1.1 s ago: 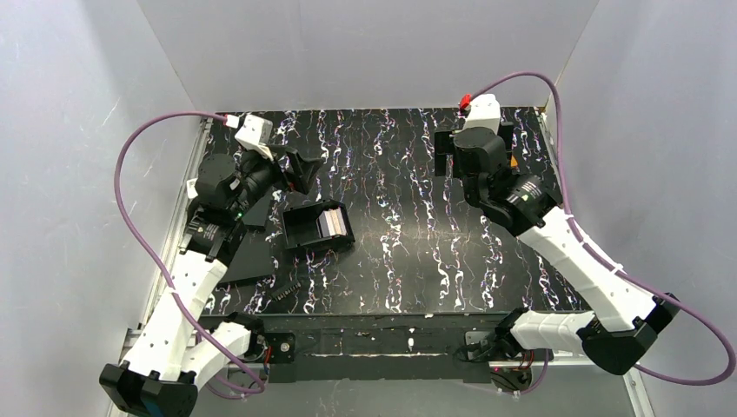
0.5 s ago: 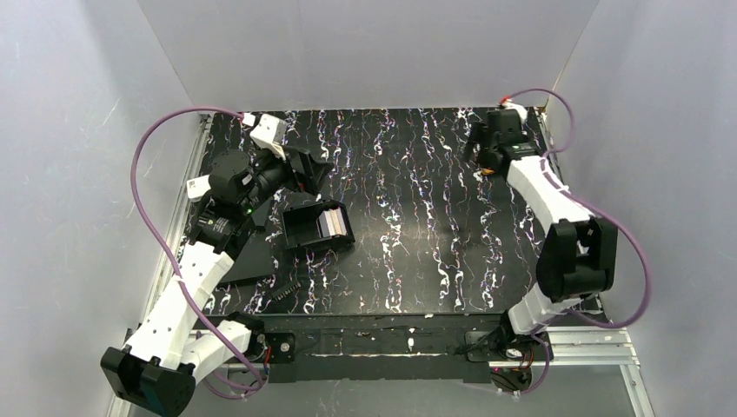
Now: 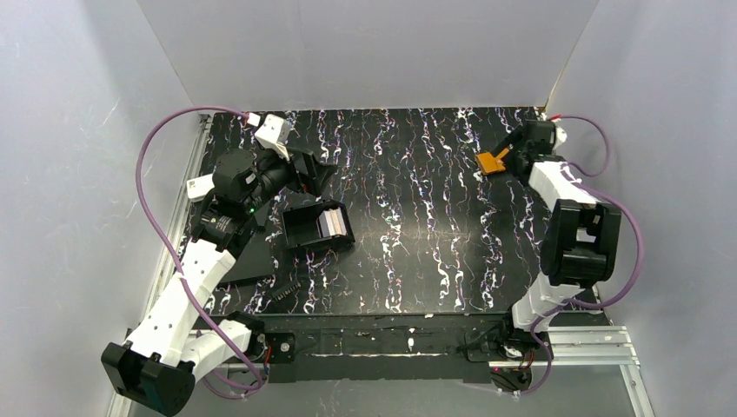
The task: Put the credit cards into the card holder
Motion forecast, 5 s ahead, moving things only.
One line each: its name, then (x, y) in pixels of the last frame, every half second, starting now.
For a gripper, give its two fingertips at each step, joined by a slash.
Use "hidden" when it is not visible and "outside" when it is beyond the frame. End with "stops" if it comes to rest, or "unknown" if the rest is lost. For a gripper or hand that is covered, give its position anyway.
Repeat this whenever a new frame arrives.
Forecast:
orange card holder: (495, 161) (495, 161) (487, 165) (440, 187) (409, 191) (398, 184) (393, 179) (376, 183) (368, 185) (368, 185) (381, 190)
robot's left gripper: (305, 151)/(337, 164) (307, 152)/(338, 165) (310, 154)/(341, 166) (315, 156)/(345, 166) (347, 177)/(370, 175) (379, 193)/(391, 183) (393, 187)/(396, 184) (380, 189)/(384, 189) (368, 195)/(373, 197) stops
robot's right gripper: (496, 155)/(515, 173) (486, 167)/(503, 187) (507, 155)/(512, 168) (488, 163)/(488, 163) (433, 185)/(433, 185) (413, 172)/(413, 172) (408, 160)/(408, 160) (411, 163)/(428, 171) (375, 180)/(396, 181) (377, 187)/(387, 188) (400, 193)/(400, 193)

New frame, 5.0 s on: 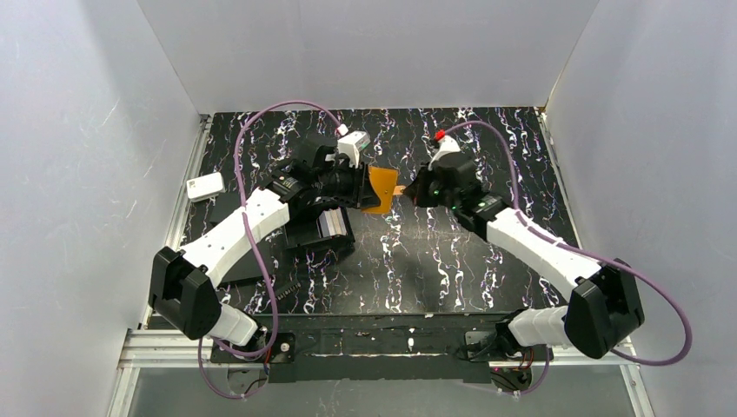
orange card holder: (380, 190) (392, 193) (394, 200) (394, 201) (395, 201) (396, 210) (398, 221) (400, 233) (401, 245) (403, 257) (405, 268)
robot's left gripper: (374, 199)/(379, 201) (389, 204)/(392, 206) (389, 210)/(391, 213) (388, 212)/(389, 214) (390, 211)/(391, 214) (398, 232)/(412, 233) (382, 223)/(404, 229) (359, 258)/(380, 259) (374, 269)/(395, 270) (390, 281)/(400, 282) (389, 283)/(400, 284)
robot's right gripper: (406, 191)/(406, 191) (403, 197)/(406, 196) (406, 206)/(413, 199) (408, 213)/(417, 205) (412, 206)/(412, 206) (427, 233)/(427, 233) (423, 249)/(423, 249) (390, 273)/(399, 272) (415, 242)/(436, 240) (421, 260)/(440, 261) (411, 274)/(426, 277)

